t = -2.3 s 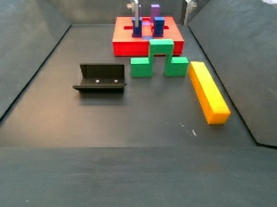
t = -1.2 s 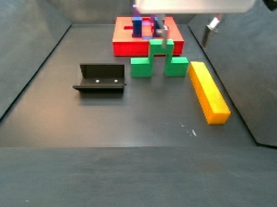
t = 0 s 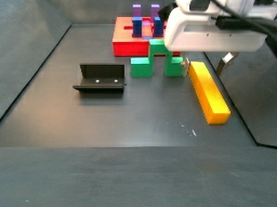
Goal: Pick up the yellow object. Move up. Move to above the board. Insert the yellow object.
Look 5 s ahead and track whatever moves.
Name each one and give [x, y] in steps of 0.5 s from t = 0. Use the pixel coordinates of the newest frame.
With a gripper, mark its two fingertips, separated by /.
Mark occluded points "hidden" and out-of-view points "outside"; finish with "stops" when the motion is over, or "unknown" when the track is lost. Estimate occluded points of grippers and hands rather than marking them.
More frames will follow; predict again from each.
long yellow block: [208, 90] [208, 90] [208, 90] [208, 90] [208, 90] [206, 89] [205, 89] [206, 82] [220, 45] hidden hidden
gripper: [184, 74]/[216, 74] [186, 79]/[217, 79] [185, 87]/[216, 87] [186, 89]/[217, 89] [194, 89]/[207, 88] [194, 89]/[208, 89] [193, 88]/[207, 87] [192, 84]/[206, 84] [200, 56]/[216, 56] outside outside

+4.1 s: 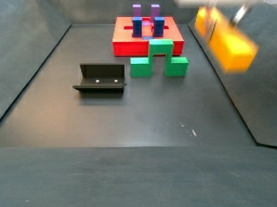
long yellow block: [223, 36] hidden hidden hidden hidden hidden hidden [141, 3] [146, 7] [147, 8] [148, 10]
gripper: [206, 41]/[223, 41] outside outside outside outside outside outside [135, 4]/[146, 5] [139, 7]/[150, 7] [141, 8]/[151, 8] [142, 10]/[152, 10]

